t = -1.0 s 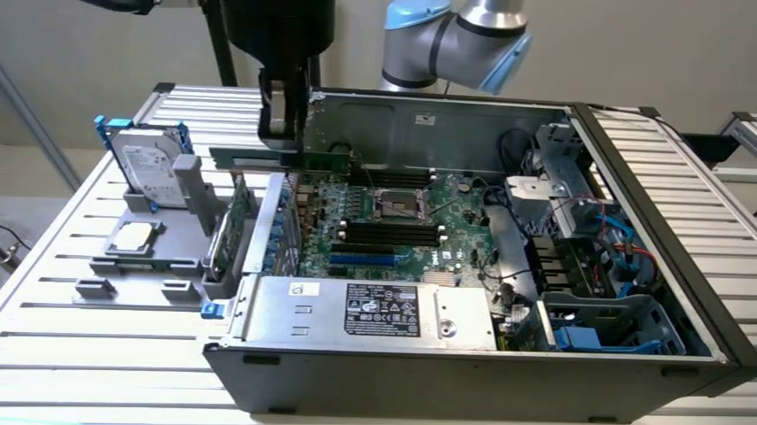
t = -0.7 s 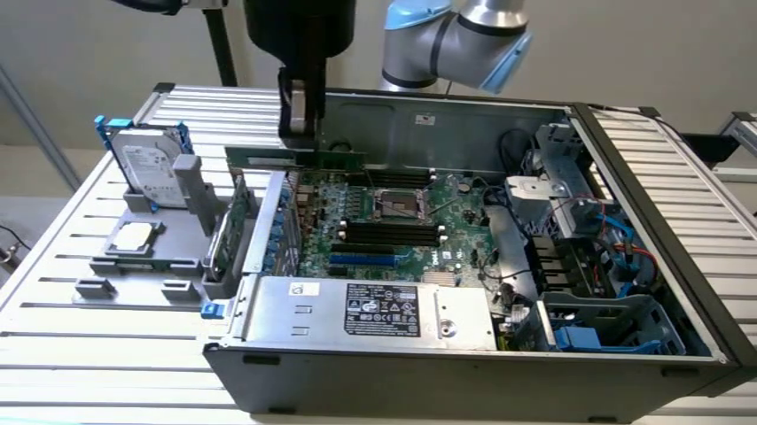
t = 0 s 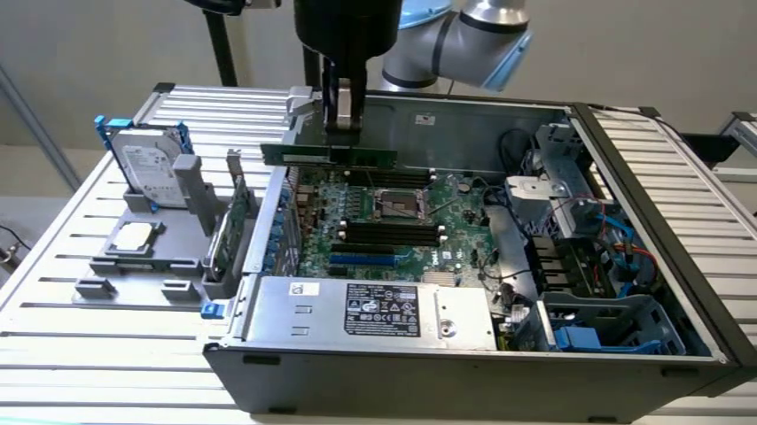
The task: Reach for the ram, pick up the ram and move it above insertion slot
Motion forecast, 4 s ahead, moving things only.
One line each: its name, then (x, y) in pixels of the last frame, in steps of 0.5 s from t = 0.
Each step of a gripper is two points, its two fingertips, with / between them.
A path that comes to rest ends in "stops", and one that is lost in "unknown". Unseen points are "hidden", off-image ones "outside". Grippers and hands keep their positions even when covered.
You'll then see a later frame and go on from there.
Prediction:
green RAM stick: (329, 156) (349, 152) (365, 148) (379, 143) (390, 137) (399, 132) (403, 131) (407, 130) (412, 129)
gripper: (345, 157)/(345, 159) (364, 153)/(365, 156) (380, 148)/(380, 150) (393, 143)/(393, 145) (404, 138)/(405, 140) (412, 133)/(412, 135) (418, 132)/(418, 133) stops

